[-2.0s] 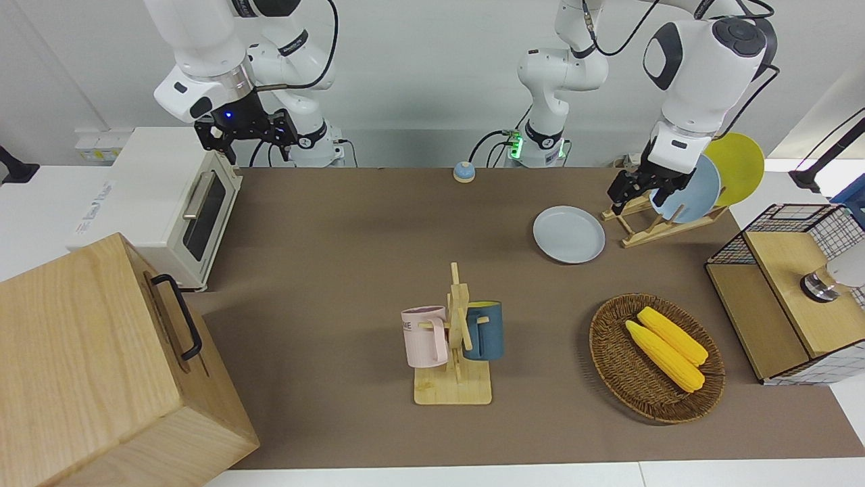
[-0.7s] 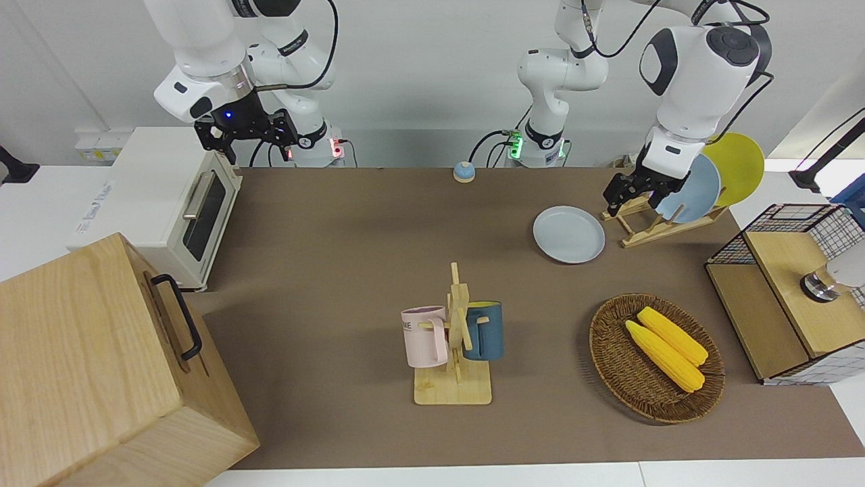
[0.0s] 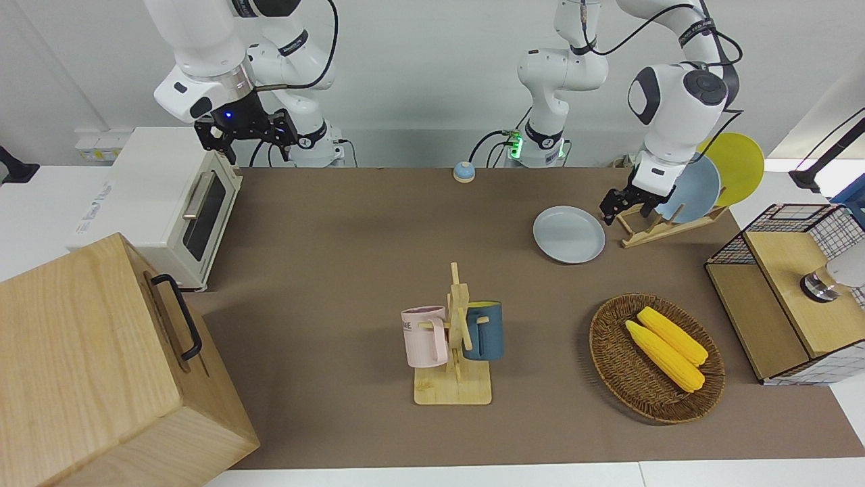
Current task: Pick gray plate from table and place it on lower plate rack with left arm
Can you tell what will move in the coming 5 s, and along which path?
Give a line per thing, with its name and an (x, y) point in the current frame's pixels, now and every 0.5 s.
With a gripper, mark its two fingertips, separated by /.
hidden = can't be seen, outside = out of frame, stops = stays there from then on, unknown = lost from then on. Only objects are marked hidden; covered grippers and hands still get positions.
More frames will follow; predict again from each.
gray plate: (569, 234) (569, 234) (569, 234) (569, 234) (568, 235) (568, 235) (575, 236) (590, 219) (606, 197) (633, 186) (658, 176)
robot's left gripper: (609, 222)/(643, 214) (598, 218)/(629, 211) (589, 223)/(618, 216) (587, 230)/(608, 225) (595, 230)/(598, 229) (596, 229)/(597, 229) (602, 229)/(603, 228) (624, 205)/(625, 204) (639, 178)/(641, 178) (669, 165)/(671, 165) (694, 149)/(696, 148)

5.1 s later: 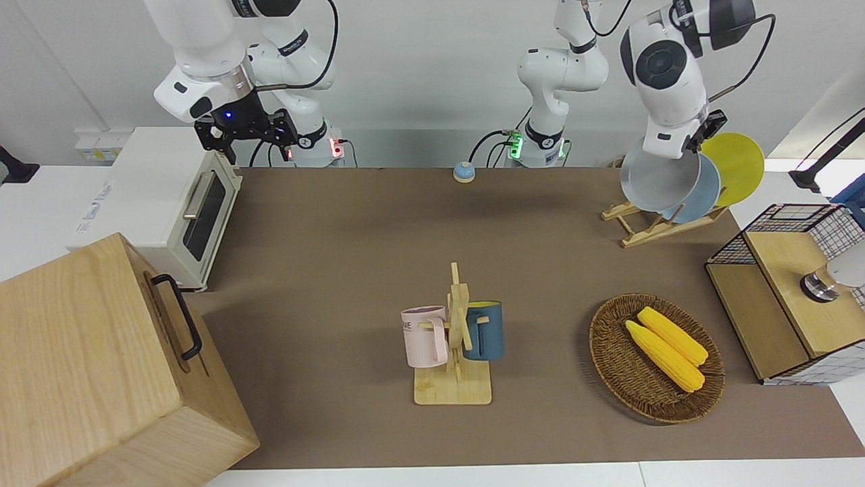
gray plate: (661, 174) (665, 181) (659, 190) (654, 199) (649, 208) stops
robot's left gripper: (696, 148)/(698, 147) (695, 152)/(696, 151) (685, 160)/(687, 159) (677, 170)/(678, 169) (670, 178)/(671, 177) (667, 182)/(670, 179) (655, 191)/(679, 168) (644, 192)/(676, 167) (626, 185)/(664, 167) (607, 183)/(644, 175) (618, 190)/(655, 182)

